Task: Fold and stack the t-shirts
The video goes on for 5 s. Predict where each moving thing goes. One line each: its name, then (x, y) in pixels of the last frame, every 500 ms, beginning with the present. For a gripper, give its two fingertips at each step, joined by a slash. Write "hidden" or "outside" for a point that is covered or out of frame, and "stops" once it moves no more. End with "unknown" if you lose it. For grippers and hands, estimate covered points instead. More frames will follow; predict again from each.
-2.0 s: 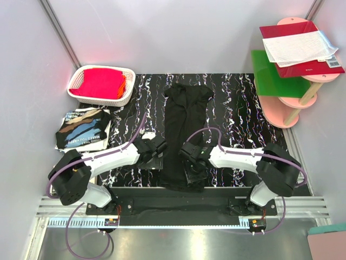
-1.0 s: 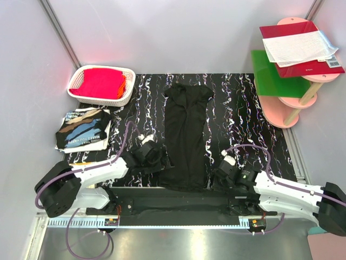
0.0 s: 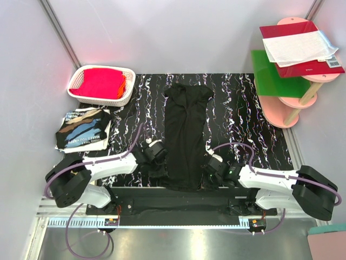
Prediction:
black t-shirt: (185, 136) (184, 135) (185, 127) (185, 121) (185, 118) stops
left gripper: (167, 175)/(164, 177) (167, 175)/(164, 176) (168, 155)/(165, 156) (172, 136)/(169, 137) (170, 127)/(164, 129) (165, 130)/(147, 132) (153, 138)/(145, 139) (150, 142)/(147, 143) (150, 145)/(147, 146) (151, 149)/(148, 150) (167, 141)/(157, 146)
right gripper: (202, 187)/(204, 188) (201, 183)/(204, 184) (200, 164)/(203, 166) (199, 145)/(202, 146) (193, 136)/(198, 137) (189, 128)/(204, 128) (185, 134)/(193, 134) (179, 134)/(182, 135) (181, 131)/(185, 132) (196, 133)/(199, 135) (197, 141)/(204, 146)

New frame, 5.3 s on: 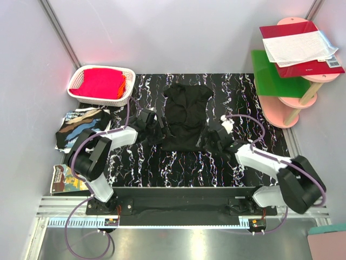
black t-shirt: (185, 118) (185, 118) (185, 119) (184, 128) (182, 135) (181, 127) (181, 119) (180, 107) (180, 101) stops
left gripper: (175, 136)/(161, 144) (174, 138)/(161, 145) (171, 144)/(165, 147) (170, 156)/(159, 158) (171, 164)/(150, 167) (168, 151)/(148, 154) (153, 135)/(135, 141) (156, 140)/(144, 144) (160, 133)/(153, 136) (167, 107)/(161, 109) (167, 103)/(162, 105)
right gripper: (197, 146)/(206, 152) (188, 145)/(201, 155) (190, 149)/(196, 154) (197, 158)/(200, 160) (201, 162)/(204, 163) (194, 143)/(196, 145) (189, 122)/(192, 123) (183, 100)/(186, 101) (180, 91)/(187, 92) (184, 91)/(200, 92) (189, 99)/(205, 100)

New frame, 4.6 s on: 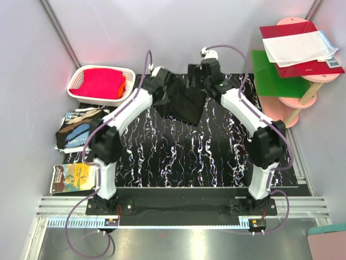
black t-shirt: (181, 102) (182, 102) (182, 110) (176, 122) (175, 123) (176, 121) (177, 120) (177, 120) (177, 120) (178, 119) (169, 121)
left gripper: (168, 103)/(163, 105) (166, 104)/(162, 106) (165, 114)/(162, 116) (168, 126)/(155, 132) (173, 118)/(156, 125) (175, 112)/(169, 116) (181, 109)/(169, 113) (179, 110)/(168, 114) (174, 112)/(171, 114) (175, 109)/(172, 110) (166, 104)/(164, 106)
right gripper: (187, 87)/(203, 88) (190, 101)/(205, 102) (192, 113)/(206, 114) (193, 115)/(207, 117) (193, 116)/(207, 118) (194, 124)/(207, 127) (194, 128)/(207, 130) stops

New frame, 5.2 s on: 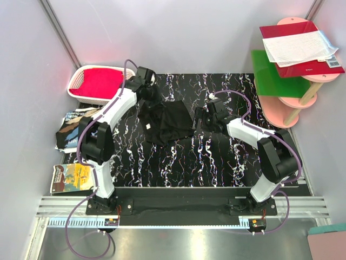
black t-shirt: (166, 122) (166, 122) (165, 122) (161, 124) (161, 124) (157, 125) (155, 125) (155, 128) (164, 135) stops
left gripper: (163, 103)/(160, 105) (162, 112)/(149, 116) (158, 113)/(153, 116) (158, 108)/(140, 114) (152, 116)/(146, 119) (152, 118)/(137, 122) (146, 110)/(142, 111) (151, 117)/(147, 118) (163, 133)/(157, 134) (164, 128)/(145, 129) (163, 133)/(143, 134)
right gripper: (192, 129)/(205, 131) (192, 129)/(205, 131) (192, 129)/(205, 131) (190, 129)/(203, 133) (189, 130)/(202, 133) (186, 138)/(194, 140) (177, 148)/(180, 149) (173, 139)/(177, 140) (176, 125)/(181, 126) (182, 119)/(195, 121) (184, 126)/(197, 127)

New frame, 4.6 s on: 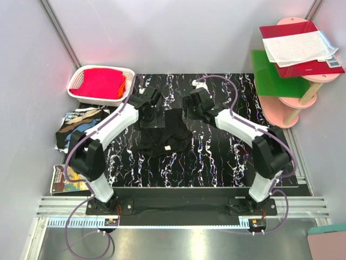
left gripper: (164, 127)/(142, 128) (162, 134)/(143, 135) (162, 136)/(148, 137) (161, 134)/(154, 136) (161, 133)/(155, 134) (161, 133)/(155, 135) (160, 132)/(154, 133) (157, 128)/(153, 129) (156, 133)/(152, 134) (157, 134)/(154, 136) (154, 131)/(150, 133)
right gripper: (183, 118)/(198, 120) (184, 128)/(197, 129) (184, 132)/(192, 134) (183, 134)/(189, 135) (181, 132)/(192, 134) (182, 132)/(191, 133) (184, 133)/(187, 134) stops

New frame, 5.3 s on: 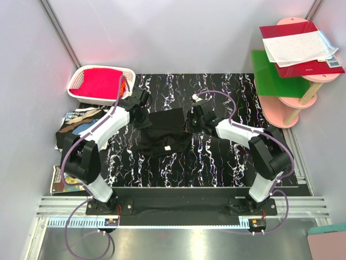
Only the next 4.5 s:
black t-shirt: (164, 133) (163, 138) (164, 141) (165, 149) stops
left gripper: (150, 126)/(146, 127) (141, 124)/(138, 125) (143, 139)/(140, 140) (148, 162)/(145, 163) (159, 165)/(139, 167) (157, 163)/(145, 165) (155, 161)/(150, 163) (153, 159)/(149, 160) (151, 159)/(134, 165) (149, 164)/(138, 170)
right gripper: (185, 131)/(188, 132) (185, 129)/(188, 130) (188, 132)/(190, 133) (190, 156)/(192, 157) (177, 155)/(192, 155) (180, 151)/(190, 151) (184, 146)/(187, 147) (184, 146)/(187, 147) (178, 138)/(190, 141) (178, 138)/(191, 142)

